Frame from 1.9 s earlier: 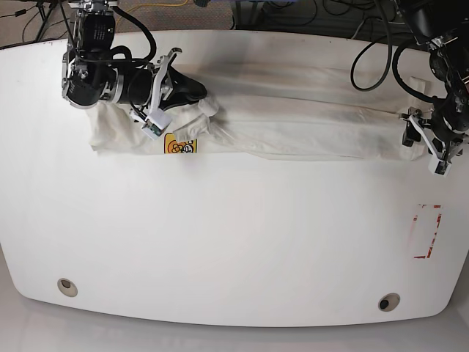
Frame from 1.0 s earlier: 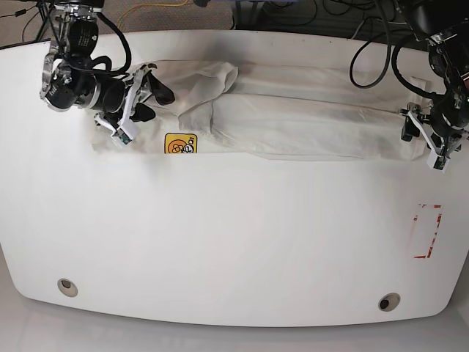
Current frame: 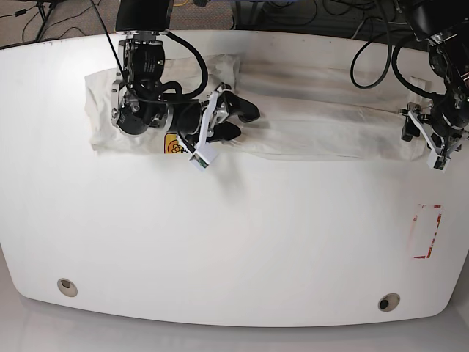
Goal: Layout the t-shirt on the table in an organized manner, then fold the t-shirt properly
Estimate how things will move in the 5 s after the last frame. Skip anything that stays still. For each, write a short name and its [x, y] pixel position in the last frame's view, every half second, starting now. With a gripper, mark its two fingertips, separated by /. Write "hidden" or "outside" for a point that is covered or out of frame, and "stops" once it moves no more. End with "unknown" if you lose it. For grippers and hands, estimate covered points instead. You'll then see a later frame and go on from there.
white t-shirt: [256, 111] [256, 111] [256, 111] [253, 114] [247, 129] [248, 140] stops
robot's left gripper: [427, 150]/[405, 143] [424, 161]/[402, 152] [408, 155]/[397, 149] [393, 127]/[385, 123] [384, 145]/[377, 142] [386, 148]/[378, 145] [426, 162]/[406, 159] [424, 144]/[408, 146] [404, 151]/[388, 152] [396, 152]/[387, 152] [394, 151]/[390, 150]
robot's right gripper: [255, 121]/[238, 136] [201, 135]/[182, 149] [159, 120]/[155, 122] [147, 115]/[142, 117] [138, 140]/[133, 142] [134, 149]/[130, 150] stops

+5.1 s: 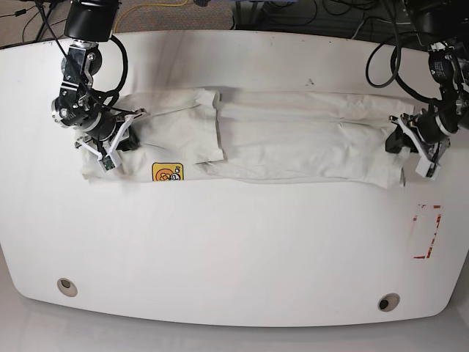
white t-shirt: [245, 139] [224, 139] [213, 139] [209, 139] [208, 139] [207, 138] [207, 138] [207, 140] [208, 141] [211, 141] [212, 142]
robot's left gripper: [391, 156]/[387, 154] [314, 163]/[310, 159] [272, 167]/[268, 163] [263, 171]/[258, 166] [226, 166]/[212, 148] [286, 187]/[271, 172] [307, 154]/[303, 151] [306, 152]/[302, 150] [308, 155]/[304, 152] [314, 156]/[310, 154] [315, 156]/[311, 154]
robot's right gripper: [134, 147]/[129, 148] [134, 147]/[130, 148] [138, 148]/[133, 150] [138, 148]/[133, 150] [139, 148]/[134, 150] [139, 148]/[135, 149] [139, 148]/[134, 150] [136, 165]/[124, 170] [94, 169]/[57, 164] [81, 156]/[58, 145] [97, 152]/[82, 140]

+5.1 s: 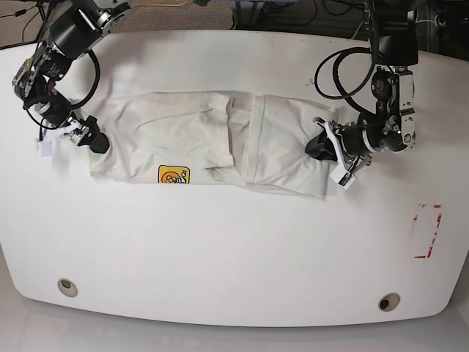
robot's right gripper: [102, 153]/[87, 142] [117, 159]/[101, 149] [113, 155]/[102, 150] [118, 158]/[105, 151] [127, 165]/[113, 159] [113, 173]/[100, 166] [122, 169]/[106, 164] [131, 164]/[114, 160] [121, 161]/[118, 160] [105, 163]/[102, 162] [102, 162]/[99, 162]

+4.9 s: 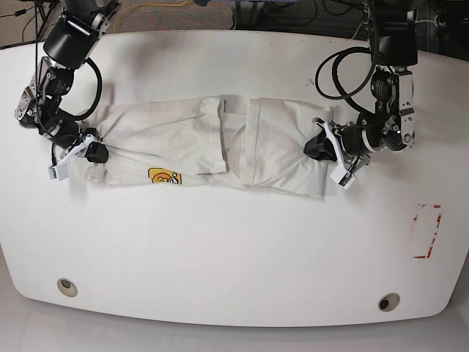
white t-shirt: [210, 145] [213, 148] [222, 153] [236, 161] [248, 164] [256, 161] [258, 160] [256, 160] [259, 160] [262, 160] [264, 160]
robot's left gripper: [314, 156]/[310, 153] [313, 156]/[310, 154] [307, 155]/[304, 153] [297, 156]/[293, 154] [291, 156]/[287, 153] [287, 154]/[283, 152] [286, 154]/[283, 151] [285, 155]/[275, 149] [301, 161]/[284, 153] [330, 186]/[314, 175] [395, 170]/[378, 158]
robot's right gripper: [102, 163]/[99, 163] [112, 174]/[109, 175] [149, 203]/[145, 205] [208, 207]/[204, 209] [257, 192]/[253, 195] [278, 186]/[274, 188] [292, 180]/[262, 199] [276, 178]/[248, 202] [252, 167]/[226, 189] [254, 158]/[228, 179] [257, 157]/[232, 179]

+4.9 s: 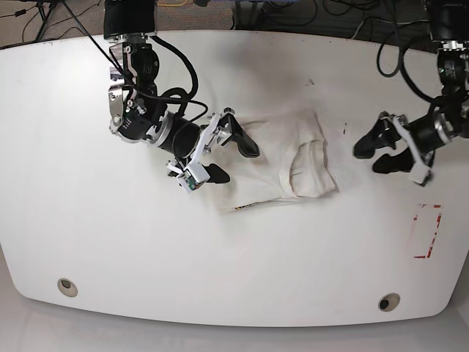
white t-shirt: [264, 160] [264, 160] [264, 160] [264, 160] [264, 160] [261, 159] [253, 156] [255, 153] [257, 150] [261, 148] [266, 146]
robot's left gripper: [372, 173]/[356, 159] [467, 179]/[449, 172] [464, 175]/[445, 168] [387, 176]/[367, 162] [312, 160]/[301, 151] [290, 148]/[284, 142] [305, 159]/[299, 152] [303, 197]/[297, 191] [315, 223]/[308, 216] [275, 146]/[269, 139] [288, 125]/[282, 119]
robot's right gripper: [254, 158]/[229, 180] [291, 158]/[266, 182] [311, 145]/[287, 167] [290, 190]/[263, 216] [260, 212]/[240, 227] [237, 206]/[226, 213] [215, 173]/[204, 180] [223, 150]/[210, 158] [218, 170]/[205, 180] [218, 171]/[206, 179] [223, 159]/[211, 166]

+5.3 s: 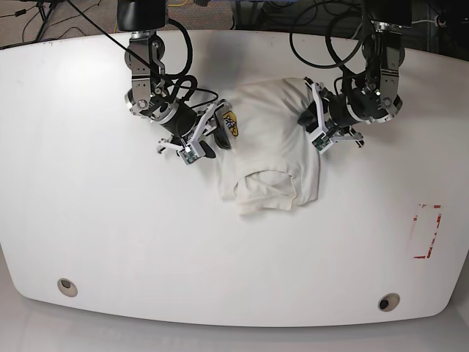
white t-shirt: [270, 145] [279, 148] [282, 146] [282, 141] [281, 138] [281, 137] [283, 140] [286, 143] [336, 143] [401, 135] [435, 126]
robot's left gripper: [307, 133]/[302, 127] [323, 157]/[317, 150] [309, 133]/[303, 127] [303, 109]/[297, 103] [303, 112]/[297, 105] [285, 151]/[278, 145] [256, 189]/[248, 184] [255, 160]/[248, 156] [306, 163]/[298, 160] [385, 150]/[378, 146] [425, 147]/[418, 144]
robot's right gripper: [224, 151]/[212, 158] [218, 167]/[205, 175] [234, 191]/[221, 200] [244, 192]/[232, 198] [224, 204]/[212, 210] [200, 204]/[186, 214] [170, 194]/[156, 202] [166, 191]/[152, 199] [164, 192]/[149, 199] [162, 187]/[147, 194] [167, 177]/[153, 185]

